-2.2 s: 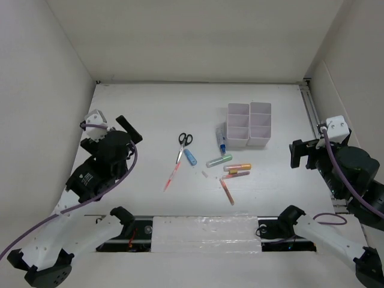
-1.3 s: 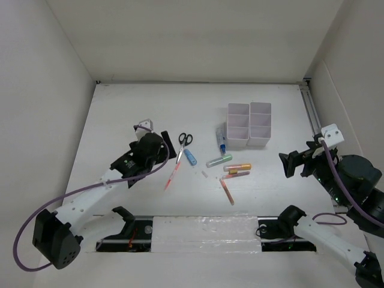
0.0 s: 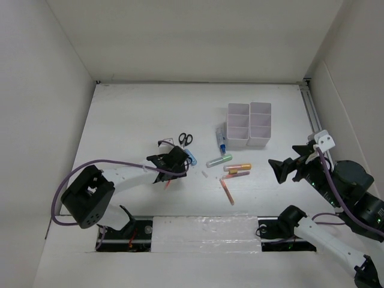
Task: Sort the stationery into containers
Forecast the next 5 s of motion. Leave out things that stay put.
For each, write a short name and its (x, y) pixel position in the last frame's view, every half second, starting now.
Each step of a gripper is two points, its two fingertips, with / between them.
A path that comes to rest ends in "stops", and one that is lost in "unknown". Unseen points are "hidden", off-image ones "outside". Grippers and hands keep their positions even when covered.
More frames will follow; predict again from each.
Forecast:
pink highlighter pen: (172, 176) (172, 176) (174, 177) (174, 180) (171, 165) (160, 156) (152, 157) stops
robot's left gripper: (165, 175)/(180, 172) (169, 178)/(178, 177) (175, 178)/(176, 178) (173, 185)/(174, 185) (172, 164)/(173, 164) (157, 159)/(158, 158) (153, 160)/(153, 160) stops
robot's right gripper: (270, 157)/(292, 145) (274, 158)/(297, 146) (277, 160)/(300, 147) (254, 156)/(273, 142) (218, 167)/(231, 156) (206, 175)/(214, 167) (201, 175)/(207, 169) stops

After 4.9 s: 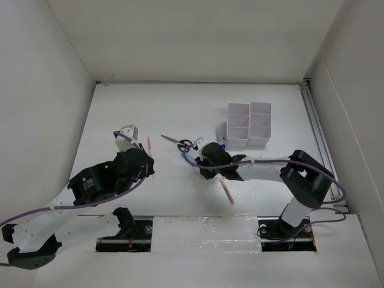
pink highlighter pen: (151, 158) (151, 158) (151, 158) (165, 159) (184, 161) (208, 160) (211, 161) stops
clear pen cap: hidden hidden hidden hidden (223, 126) (222, 128) (223, 127) (220, 132) stops
robot's left gripper: (151, 160)/(152, 160) (151, 160)/(152, 160) (151, 160)/(152, 160) (153, 160)/(154, 160) (181, 163)/(182, 163) (210, 161)/(210, 161) stops
robot's right gripper: (202, 173)/(205, 170) (203, 173)/(206, 171) (203, 172)/(203, 172) (208, 176)/(208, 176) (224, 126)/(224, 126) (223, 122)/(223, 122) (229, 120)/(229, 120) (222, 127)/(222, 127) (220, 127)/(220, 127) (224, 127)/(224, 127) (220, 129)/(220, 129)

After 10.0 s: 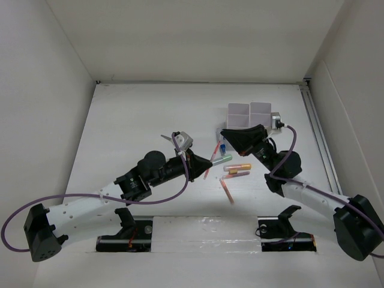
pink highlighter pen: (212, 160) (212, 160) (212, 160) (212, 160) (212, 159) (211, 157) (211, 155) (213, 153) stops
clear pen cap: (221, 135) (220, 135) (220, 135) (220, 136) (219, 137) (218, 136) (218, 135) (217, 133) (215, 132) (213, 132) (212, 135)
robot's left gripper: (211, 162)/(211, 162) (211, 162)/(211, 162) (211, 161)/(211, 162) (211, 161)/(211, 162) (211, 161)/(211, 162) (210, 158)/(210, 159) (209, 155)/(210, 156) (211, 154)/(212, 154) stops
robot's right gripper: (223, 129)/(223, 129) (222, 130)/(222, 130) (222, 130)/(222, 130) (222, 131)/(222, 131) (221, 132)/(221, 132) (218, 132)/(218, 132) (219, 131)/(219, 131) (219, 129)/(219, 129) (216, 127)/(216, 127) (214, 128)/(214, 128) (213, 131)/(213, 131)

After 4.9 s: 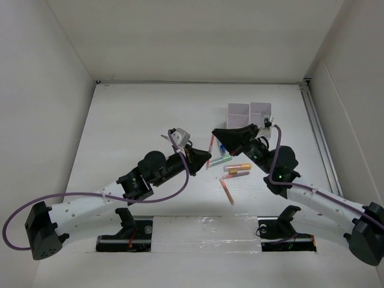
pink highlighter pen: (210, 152) (207, 154) (206, 154) (205, 155) (203, 155) (203, 156) (203, 151) (203, 143) (209, 130) (229, 103) (240, 91)
clear pen cap: (212, 135) (210, 137) (209, 138) (208, 139) (207, 140) (207, 141) (207, 135) (205, 125) (210, 114) (230, 87) (242, 75)
robot's left gripper: (209, 152)/(210, 152) (206, 154)/(207, 154) (205, 155)/(206, 155) (204, 155)/(205, 156) (202, 156)/(203, 156) (202, 156)/(202, 157) (202, 153)/(203, 153) (201, 146)/(202, 146) (209, 133)/(210, 133) (229, 98)/(229, 98) (239, 90)/(240, 91)
robot's right gripper: (213, 131)/(213, 131) (210, 134)/(210, 134) (209, 136)/(209, 136) (208, 136)/(208, 136) (208, 137)/(208, 137) (208, 138)/(208, 138) (207, 142)/(209, 140) (208, 150)/(216, 139) (230, 143)/(242, 136) (255, 143)/(270, 139) (275, 144)/(292, 142)

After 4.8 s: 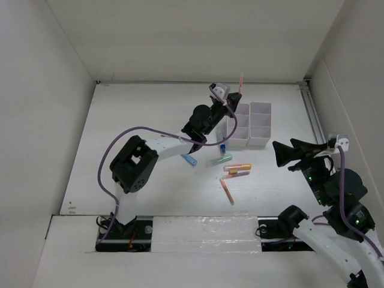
pink highlighter pen: (240, 92) (241, 89) (240, 90) (237, 94) (234, 102) (232, 105) (231, 108) stops
clear pen cap: (242, 76) (242, 74) (240, 75) (237, 79) (235, 88) (233, 91) (230, 95) hidden hidden hidden hidden
robot's left gripper: (239, 92)/(239, 93) (240, 85)/(241, 85) (240, 90)/(241, 90) (236, 95)/(237, 95) (234, 102)/(234, 102) (233, 103)/(234, 103) (230, 107)/(232, 107) (231, 110)/(234, 112) (226, 103)/(233, 106) (206, 96)/(225, 101) (175, 112)/(195, 109)
robot's right gripper: (274, 140)/(291, 138) (274, 146)/(291, 143) (274, 148)/(292, 145) (275, 149)/(293, 145) (275, 149)/(293, 145) (276, 151)/(294, 147) (277, 151)/(295, 147) (278, 151)/(296, 146) (278, 151)/(295, 146) (278, 151)/(295, 146) (273, 150)/(295, 144)

